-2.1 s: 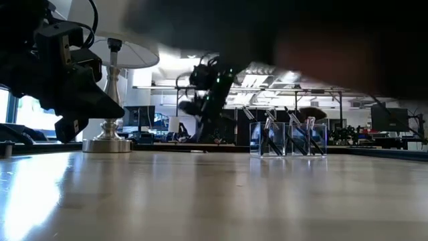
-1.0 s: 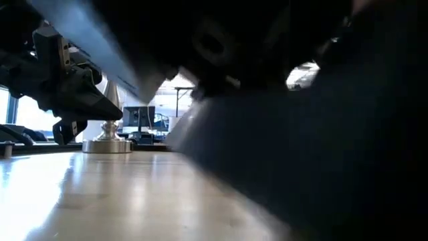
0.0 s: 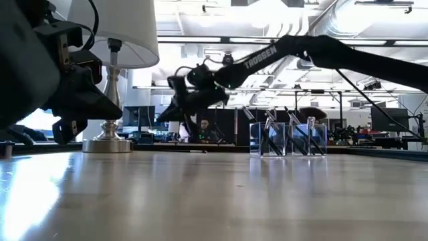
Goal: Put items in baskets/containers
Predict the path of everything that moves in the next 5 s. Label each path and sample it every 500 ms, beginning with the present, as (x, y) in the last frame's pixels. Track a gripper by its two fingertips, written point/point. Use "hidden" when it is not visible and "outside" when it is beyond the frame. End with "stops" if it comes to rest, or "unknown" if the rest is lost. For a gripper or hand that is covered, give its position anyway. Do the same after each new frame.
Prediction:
thin black makeup brush: (183, 152) (183, 152) (183, 152) (183, 152) (183, 152) (183, 152) (187, 157) (183, 152) (183, 152) (174, 153) (166, 153)
robot's left gripper: (120, 115)/(120, 115) (115, 116)/(115, 116) (111, 116)/(111, 116) (111, 116)/(111, 116) (112, 116)/(112, 116) (113, 116)/(113, 116) (113, 116)/(113, 116) (113, 116)/(113, 116) (112, 117)/(112, 117) (111, 116)/(111, 116) (112, 113)/(112, 113)
robot's right gripper: (159, 116)/(159, 116) (157, 129)/(157, 129) (155, 124)/(155, 124) (147, 112)/(147, 112) (162, 133)/(162, 133) (161, 135)/(161, 135) (156, 125)/(156, 125) (153, 88)/(153, 88) (159, 107)/(159, 107) (157, 123)/(157, 123) (131, 105)/(131, 105)

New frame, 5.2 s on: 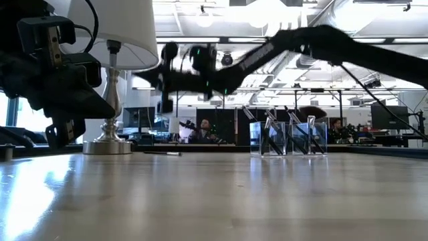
thin black makeup brush: (163, 153) (158, 153) (158, 153) (158, 153) (158, 153) (171, 152) (198, 139) (236, 116) (286, 95) (274, 73) (265, 64)
robot's left gripper: (112, 113)/(112, 113) (109, 113)/(109, 113) (111, 114)/(111, 114) (110, 116)/(110, 116) (107, 121)/(107, 121) (113, 128)/(113, 128) (131, 118)/(131, 118) (154, 89)/(154, 89) (210, 56)/(210, 56) (231, 63)/(229, 68) (234, 56)/(230, 64)
robot's right gripper: (134, 70)/(134, 70) (201, 110)/(201, 110) (190, 120)/(191, 120) (168, 140)/(176, 140) (173, 166)/(176, 166) (198, 159)/(198, 159) (226, 135)/(226, 135) (292, 125)/(292, 125) (330, 102)/(330, 102) (309, 68)/(309, 68) (295, 69)/(295, 69)

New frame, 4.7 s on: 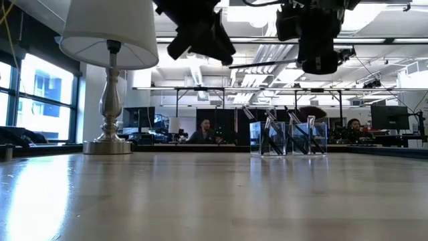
thin black makeup brush: (269, 64) (263, 64) (257, 65) (250, 69) (240, 79) (255, 42) (267, 55) (267, 99) (276, 118) (283, 142) (287, 158)
robot's left gripper: (234, 55)/(232, 62) (236, 59)/(231, 67) (237, 77)/(231, 87) (236, 81)/(236, 82) (227, 94)/(226, 94) (262, 65)/(263, 65) (277, 71)/(277, 71) (272, 98)/(273, 97) (271, 102)/(274, 101) (279, 96)/(279, 96) (282, 93)/(282, 93)
robot's right gripper: (302, 59)/(302, 59) (286, 64)/(286, 64) (283, 58)/(283, 58) (280, 59)/(280, 59) (282, 65)/(284, 71) (315, 79)/(318, 86) (312, 76)/(312, 87) (320, 71)/(318, 82) (314, 74)/(313, 85) (313, 74)/(312, 85) (331, 96)/(331, 97)

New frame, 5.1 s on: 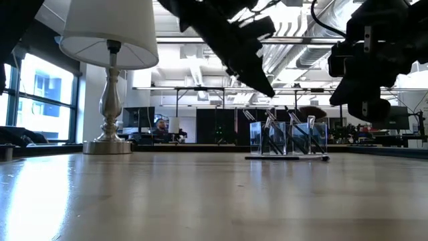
thin black makeup brush: (287, 158) (287, 158) (287, 158) (287, 158) (287, 158) (287, 158) (291, 159) (272, 141) (233, 118) (219, 116) (220, 117)
robot's left gripper: (272, 99)/(272, 99) (268, 111)/(267, 112) (277, 121)/(277, 125) (241, 140)/(241, 140) (199, 148)/(199, 147) (206, 127)/(206, 125) (209, 125)/(208, 125) (213, 120)/(212, 122) (217, 112)/(214, 119) (211, 118)/(204, 126) (211, 123)/(210, 123)
robot's right gripper: (332, 101)/(332, 102) (327, 106)/(327, 107) (343, 132)/(343, 132) (364, 145)/(364, 145) (345, 161)/(345, 158) (332, 172)/(333, 170) (332, 174)/(332, 174) (314, 137)/(314, 137) (267, 111)/(267, 111) (250, 102)/(250, 102) (254, 103)/(254, 103)

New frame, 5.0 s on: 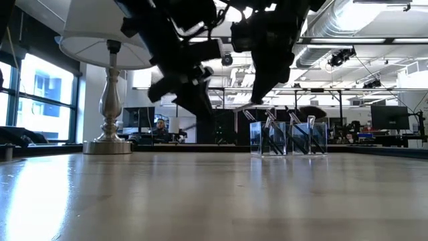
thin black makeup brush: (220, 116) (215, 123) (215, 120) (236, 54) (249, 25) (249, 25) (258, 42) (266, 59) (273, 81) (269, 122) (269, 127)
robot's left gripper: (212, 121)/(212, 122) (204, 132)/(204, 132) (206, 129)/(206, 129) (237, 60)/(237, 60) (251, 32)/(251, 32) (251, 32)/(251, 32) (251, 34)/(251, 33) (247, 50)/(249, 39) (235, 49)/(238, 37) (233, 53)/(236, 40) (232, 55)/(236, 43)
robot's right gripper: (255, 103)/(255, 103) (248, 85)/(248, 85) (286, 74)/(286, 74) (291, 61)/(291, 62) (259, 13)/(261, 25) (247, 14)/(250, 26) (238, 23)/(239, 26) (245, 40)/(246, 41) (262, 75)/(263, 75) (253, 109)/(253, 109) (253, 93)/(257, 96)

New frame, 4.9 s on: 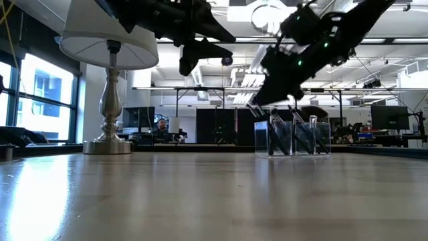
robot's left gripper: (233, 54)/(236, 41) (201, 47)/(203, 43) (151, 70)/(151, 70) (117, 65)/(117, 65) (105, 59)/(105, 59) (105, 61)/(105, 61) (106, 62)/(105, 61) stops
robot's right gripper: (252, 107)/(256, 108) (275, 55)/(276, 59) (267, 44)/(267, 45) (266, 47)/(266, 48) (271, 53)/(271, 53) (328, 61)/(328, 61) (353, 39)/(353, 39) (337, 56)/(337, 56) stops

